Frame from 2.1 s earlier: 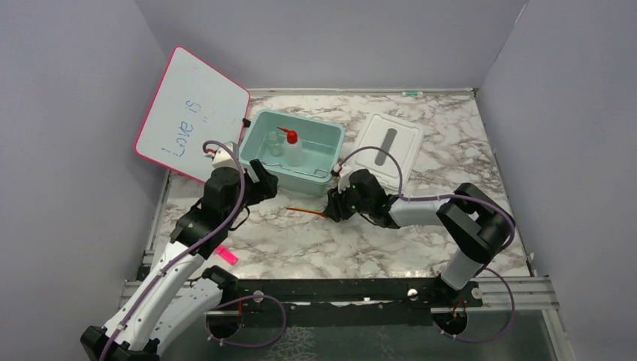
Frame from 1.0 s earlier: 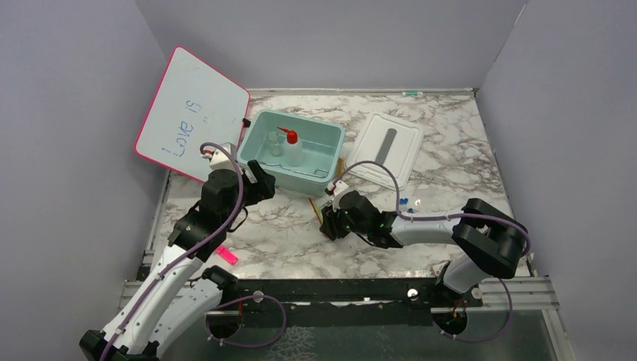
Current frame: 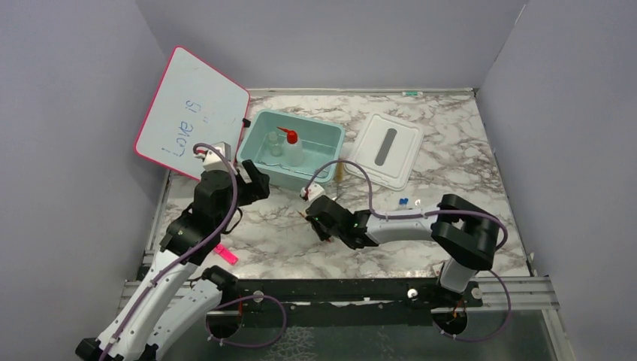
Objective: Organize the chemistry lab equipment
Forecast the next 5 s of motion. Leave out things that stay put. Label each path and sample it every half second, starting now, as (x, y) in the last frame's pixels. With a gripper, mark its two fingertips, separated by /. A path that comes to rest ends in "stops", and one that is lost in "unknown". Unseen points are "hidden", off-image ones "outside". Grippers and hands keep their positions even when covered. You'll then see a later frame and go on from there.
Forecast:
orange plastic spatula: (315, 224) (286, 176) (285, 149) (284, 168) (285, 166) hidden hidden hidden (286, 162) stops
robot's left gripper: (242, 181)/(267, 176) (223, 165)/(251, 160) (229, 176)/(256, 172) (240, 192)/(265, 187) (254, 195)/(279, 193) (287, 185)/(303, 190) (330, 192)/(344, 203) (341, 187)/(353, 202) (328, 193)/(337, 207) (334, 202)/(337, 208) (338, 209)/(342, 214)
robot's right gripper: (313, 225)/(314, 225) (291, 186)/(291, 185) (290, 154)/(290, 154) (288, 172)/(289, 169) (295, 162)/(300, 156) (349, 175)/(357, 173) (379, 203)/(386, 205) (388, 214)/(394, 217) stops

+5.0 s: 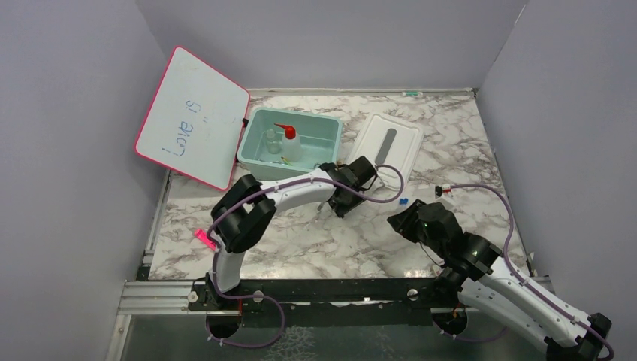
robot's left gripper: (338, 210)/(341, 214) (328, 195)/(336, 206) (319, 198)/(329, 205) (319, 195)/(330, 200) (331, 201)/(335, 203) (314, 199)/(330, 204) (316, 192)/(330, 195) (332, 200)/(338, 202) (332, 194)/(339, 194) (334, 196)/(336, 196) (332, 206)/(334, 207)
robot's right gripper: (390, 218)/(395, 221) (389, 218)/(395, 221) (387, 216)/(393, 219) (387, 216)/(393, 219) (387, 216)/(393, 219) (382, 217)/(388, 219) (373, 218)/(379, 221) (373, 218)/(379, 220) stops

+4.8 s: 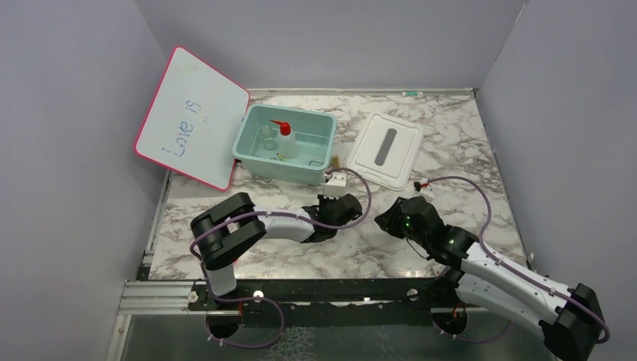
test tube brush: (339, 178) (339, 178) (339, 178) (339, 178) (339, 178) (339, 178) (339, 178) (331, 157) (322, 132) (309, 116) (283, 137)
robot's left gripper: (334, 208)/(336, 209) (335, 177)/(337, 178) (286, 130)/(288, 129) (272, 147)/(274, 145) (270, 150)/(275, 143) (260, 126)/(274, 114) (247, 153)/(271, 147) (247, 163)/(271, 159) (236, 170)/(260, 166) (230, 172)/(254, 167) (230, 172)/(254, 167)
robot's right gripper: (377, 218)/(382, 220) (379, 219)/(384, 220) (379, 219)/(384, 221) (378, 222)/(383, 223) (378, 221)/(383, 223) (356, 203)/(364, 204) (338, 194)/(345, 194) (341, 186)/(341, 186) (350, 160)/(350, 160) (306, 127)/(306, 127) (286, 150)/(286, 150)

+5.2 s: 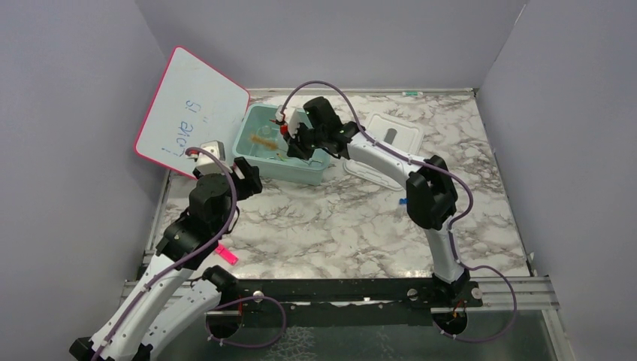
blue-capped test tube: (405, 203) (405, 203) (405, 203) hidden hidden hidden hidden (391, 173) (371, 178) (364, 180) (362, 180)
robot's left gripper: (232, 172)/(256, 167) (241, 170)/(265, 167) (267, 171)/(293, 174) (287, 174)/(310, 181) (296, 178)/(317, 184) (297, 179)/(318, 185) (298, 179)/(318, 185) (305, 179)/(323, 180) (345, 176)/(357, 176) (362, 180)/(367, 180) (368, 183)/(370, 184)
robot's right gripper: (286, 156)/(287, 155) (288, 157)/(292, 151) (342, 153)/(351, 150) (392, 201)/(405, 204) (402, 208)/(406, 209) (402, 209)/(407, 211) (403, 210)/(405, 211) (398, 187)/(400, 188) (368, 190)/(370, 190) (364, 192)/(365, 191) (363, 194)/(368, 191)

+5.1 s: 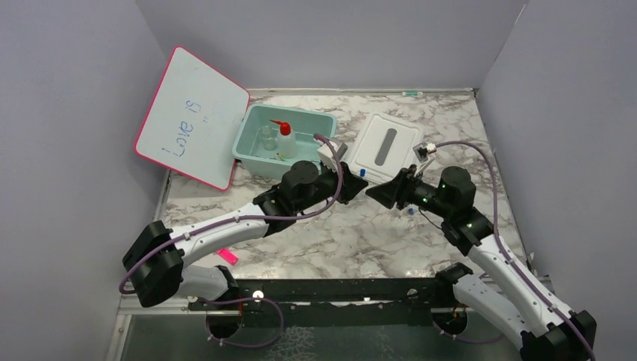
robot's left gripper: (365, 180)/(367, 182) (365, 174)/(367, 176) (366, 183)/(368, 185) (369, 186)/(370, 188) (355, 174)/(371, 193) (313, 164)/(337, 179) (311, 176)/(335, 191) stops
robot's right gripper: (368, 190)/(374, 187) (369, 170)/(379, 170) (368, 174)/(375, 174) (369, 177)/(371, 177) (381, 169)/(383, 169) (415, 168)/(417, 169) (428, 183)/(430, 184) (430, 179)/(432, 180) (428, 182)/(430, 183) (423, 183)/(425, 184) (424, 176)/(426, 177)

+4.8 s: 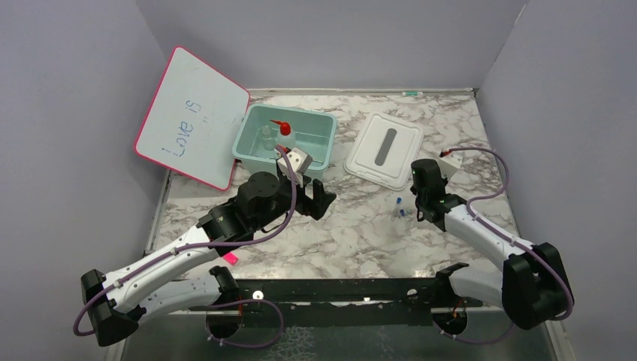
blue-capped test tube: (405, 216) (405, 216) (407, 216) (407, 216) hidden hidden hidden hidden (378, 180) stops
robot's left gripper: (313, 180)/(336, 194) (313, 180)/(336, 194) (313, 180)/(336, 194) (313, 181)/(337, 195) (314, 182)/(338, 195) (314, 182)/(338, 195) (316, 184)/(340, 196) (348, 198)/(364, 200) (373, 201)/(381, 203) (374, 196)/(380, 199) (376, 196)/(377, 197)
robot's right gripper: (423, 180)/(425, 181) (422, 175)/(426, 176) (413, 163)/(428, 170) (410, 197)/(421, 202) (407, 222)/(416, 226) (405, 222)/(408, 223) (399, 212)/(400, 212) (381, 190)/(382, 190) (376, 189)/(376, 190) stops

